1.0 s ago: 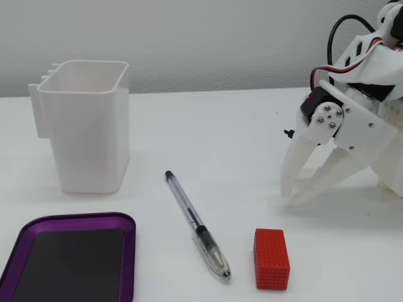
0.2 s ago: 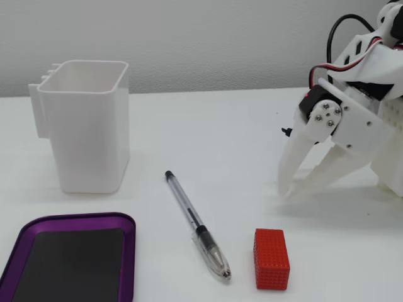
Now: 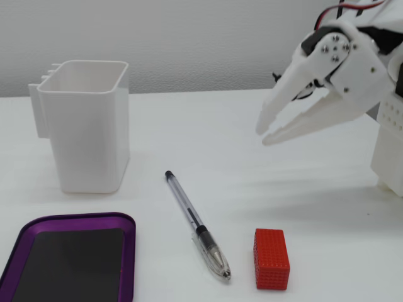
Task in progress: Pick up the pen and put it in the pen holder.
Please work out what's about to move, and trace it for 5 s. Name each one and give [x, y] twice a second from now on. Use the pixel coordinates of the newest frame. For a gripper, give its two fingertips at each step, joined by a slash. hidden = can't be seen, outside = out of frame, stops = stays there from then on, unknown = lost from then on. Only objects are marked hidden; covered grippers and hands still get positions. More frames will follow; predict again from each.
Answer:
clear ballpoint pen: [198, 226] [198, 226] [198, 226] [198, 226] [203, 225] [205, 154] hidden hidden [23, 22] [50, 63] [83, 114]
red rectangular block: [271, 259] [271, 259] [271, 259] [271, 259] [271, 259] [304, 258] stops
white robot gripper: [259, 133]/[264, 143] [221, 127]/[250, 139] [180, 213]/[229, 211] [161, 225]/[212, 225] [193, 223]/[210, 223] [197, 159]/[215, 160] outside outside [6, 14]/[11, 22] outside outside

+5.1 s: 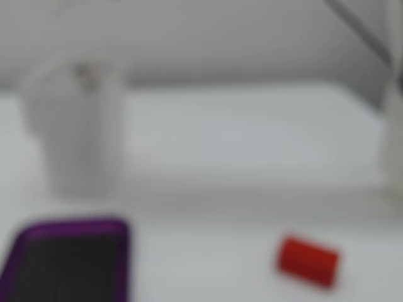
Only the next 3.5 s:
white robot gripper: outside outside [267, 69]/[298, 79] [275, 156]/[299, 171] [280, 191]/[296, 202] [291, 198]/[296, 203] stops

